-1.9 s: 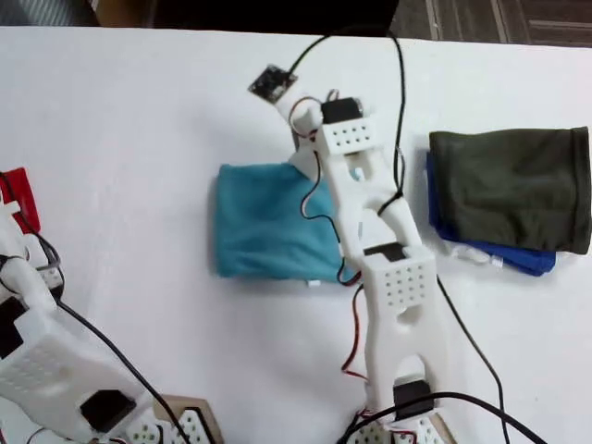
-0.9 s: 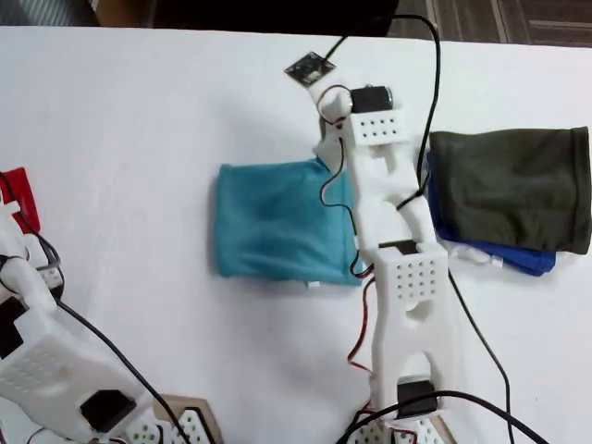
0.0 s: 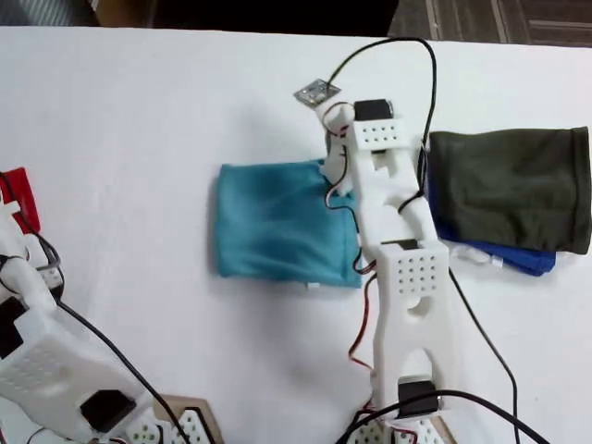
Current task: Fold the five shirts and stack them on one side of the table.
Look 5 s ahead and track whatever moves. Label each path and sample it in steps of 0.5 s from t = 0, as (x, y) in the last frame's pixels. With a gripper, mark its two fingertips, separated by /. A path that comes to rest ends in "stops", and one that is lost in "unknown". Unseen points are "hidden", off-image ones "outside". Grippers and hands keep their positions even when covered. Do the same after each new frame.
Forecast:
right gripper: (342, 193)/(326, 170) (344, 179)/(335, 167) (331, 157)/(325, 150) (342, 162)/(332, 151) (350, 169)/(338, 154) (345, 182)/(332, 164) (340, 194)/(327, 174) (337, 207)/(323, 182) (338, 211)/(323, 184) (334, 210)/(318, 184) (328, 216)/(309, 188)

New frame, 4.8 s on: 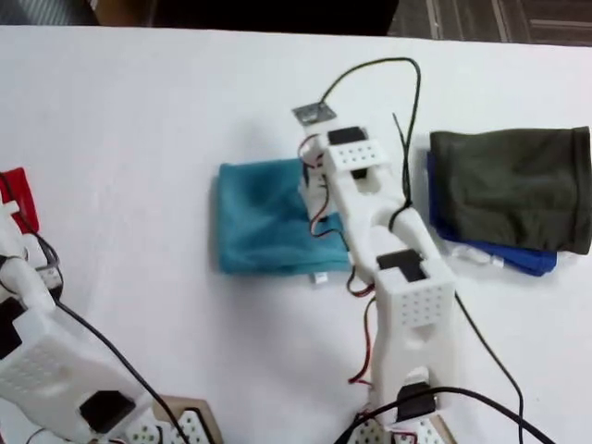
teal folded shirt: (290, 216) (290, 216) (290, 217) (289, 219) (289, 222) (315, 212) (370, 195) (431, 179) (492, 162) (508, 166) (512, 173)
right gripper: (327, 217)/(307, 189) (330, 215)/(311, 187) (330, 215)/(313, 191) (327, 216)/(314, 198) (323, 218)/(314, 205) (350, 198)/(344, 190) (406, 183)/(402, 176) (468, 170)/(465, 163) (530, 158)/(529, 151) (556, 158)/(556, 150) (568, 161)/(569, 152)

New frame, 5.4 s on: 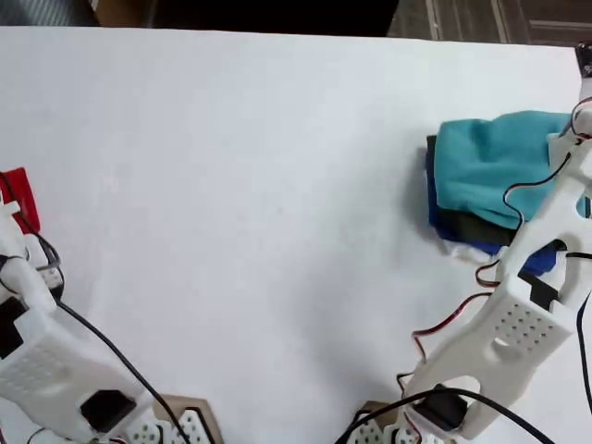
red shirt: (9, 243) (9, 243) (9, 243) (9, 243) (9, 243) (36, 240) (103, 231) (170, 222) (211, 253) (213, 262) (199, 254)
left gripper: (28, 248)/(44, 264) (28, 248)/(44, 264) (27, 245)/(44, 261) (26, 241)/(43, 256) outside outside outside (139, 205)/(143, 202) (159, 243)/(164, 240) (158, 253)/(164, 249) (132, 232)/(137, 225)
right gripper: (561, 165)/(564, 148) (535, 189)/(539, 162) (477, 227)/(473, 204) (408, 283)/(396, 265) (401, 291)/(388, 274) (396, 296)/(383, 279) stops

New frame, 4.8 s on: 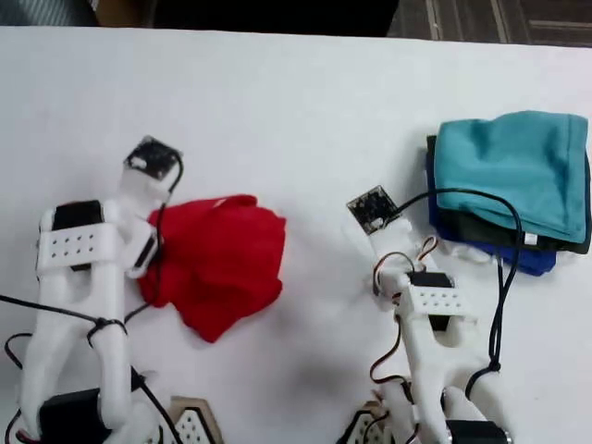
red shirt: (213, 262) (178, 242) (174, 245) (174, 247) (186, 243) (242, 225) (264, 216) stops
left gripper: (152, 252)/(157, 248) (104, 203)/(107, 191) (28, 254)/(39, 231) outside outside outside outside outside outside outside outside
right gripper: (396, 296)/(383, 279) (396, 296)/(383, 279) (335, 309)/(317, 294) (273, 311)/(254, 297) (247, 269)/(239, 263) (311, 189)/(306, 183) (324, 191)/(316, 183) (263, 277)/(244, 262) (261, 264)/(243, 248) (261, 247)/(243, 230) (230, 292)/(212, 277)

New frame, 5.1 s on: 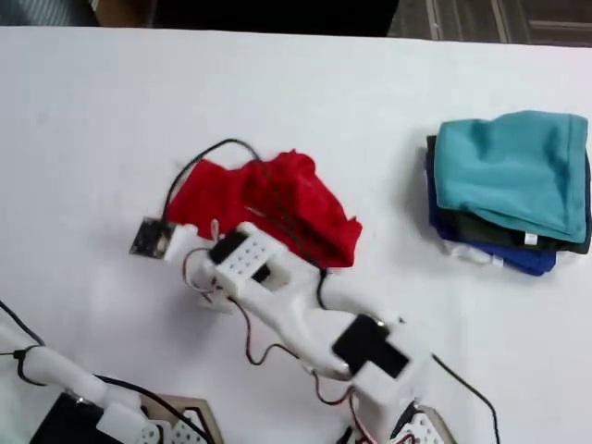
red shirt: (261, 219) (261, 217) (262, 212) (246, 201) (231, 189) (247, 181) (264, 184) (264, 186) (262, 194) (260, 203) (253, 225)
left gripper: outside outside outside outside (67, 314)/(70, 296) (110, 295)/(118, 276) (197, 280)/(213, 262) (245, 304)/(260, 295) (224, 313)/(236, 306) (204, 321)/(211, 317) (169, 322)/(176, 313)
right gripper: (224, 301)/(205, 286) (203, 269)/(195, 263) (210, 213)/(204, 207) (215, 139)/(209, 133) (220, 66)/(214, 59) (274, 35)/(268, 28) (327, 56)/(322, 49) (339, 66)/(333, 59) (343, 103)/(338, 96) (348, 139)/(342, 132) (355, 210)/(350, 203)

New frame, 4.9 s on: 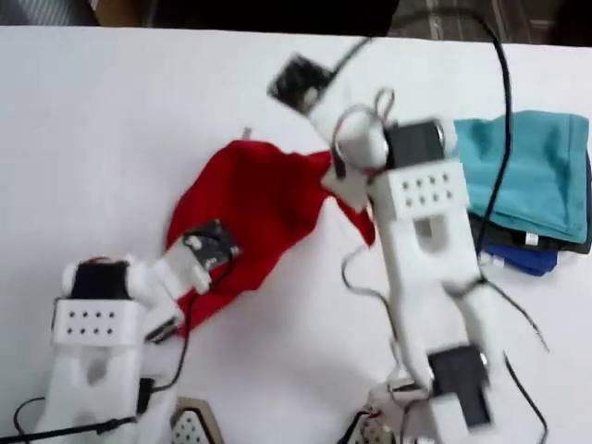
red shirt: (253, 222) (254, 237) (259, 241) (260, 244) (261, 247) stops
left gripper: (174, 332)/(179, 327) (148, 279)/(165, 253) (226, 218)/(237, 205) (203, 245)/(213, 235) (181, 271)/(189, 264) (158, 298)/(165, 293) (185, 259)/(198, 250) (209, 252)/(220, 241) (208, 260)/(218, 250) (206, 267)/(215, 260) (198, 265)/(206, 258)
right gripper: (348, 191)/(342, 184) (386, 286)/(380, 279) (398, 314)/(392, 307) (396, 309)/(391, 302) (395, 304)/(389, 297) (393, 299)/(388, 292) (385, 306)/(379, 300) stops

